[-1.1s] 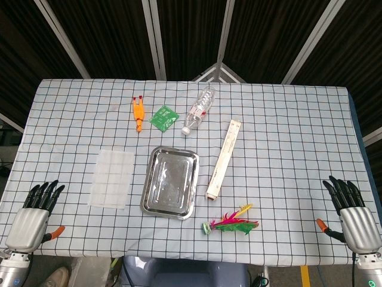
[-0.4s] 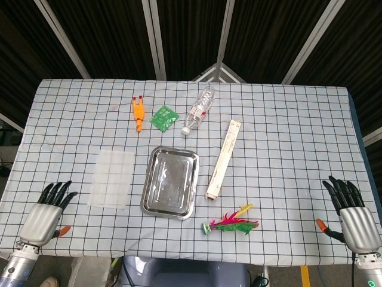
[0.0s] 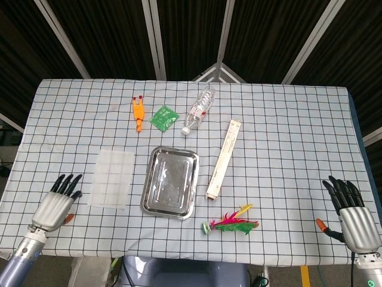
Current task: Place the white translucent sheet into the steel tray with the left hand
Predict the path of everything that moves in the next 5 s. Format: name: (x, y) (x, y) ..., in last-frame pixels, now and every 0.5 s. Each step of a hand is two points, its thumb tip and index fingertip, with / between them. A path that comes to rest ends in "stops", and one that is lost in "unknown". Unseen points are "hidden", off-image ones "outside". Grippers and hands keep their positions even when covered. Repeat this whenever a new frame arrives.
white translucent sheet: (112, 179) (112, 179) (113, 178) (114, 176) (115, 175) (116, 175) (113, 172) (124, 163) (155, 181) (169, 191) (168, 184)
left robot hand: (74, 215)/(81, 194) (85, 206)/(93, 187) (91, 206)/(99, 188) (93, 204)/(100, 188) (98, 204)/(104, 190) (98, 202)/(101, 195) (98, 197)/(100, 195) (118, 168)/(119, 166) (151, 182)/(152, 178) (158, 202)/(160, 199) (150, 202)/(153, 197)

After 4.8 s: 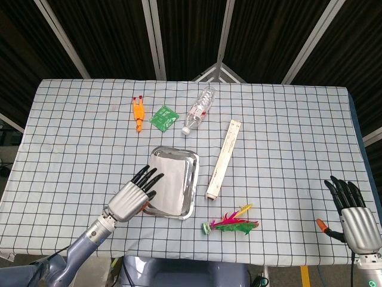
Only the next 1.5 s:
left robot hand: (149, 202)/(151, 199) (153, 202)/(156, 196) (143, 203)/(162, 177) (130, 205)/(148, 174)

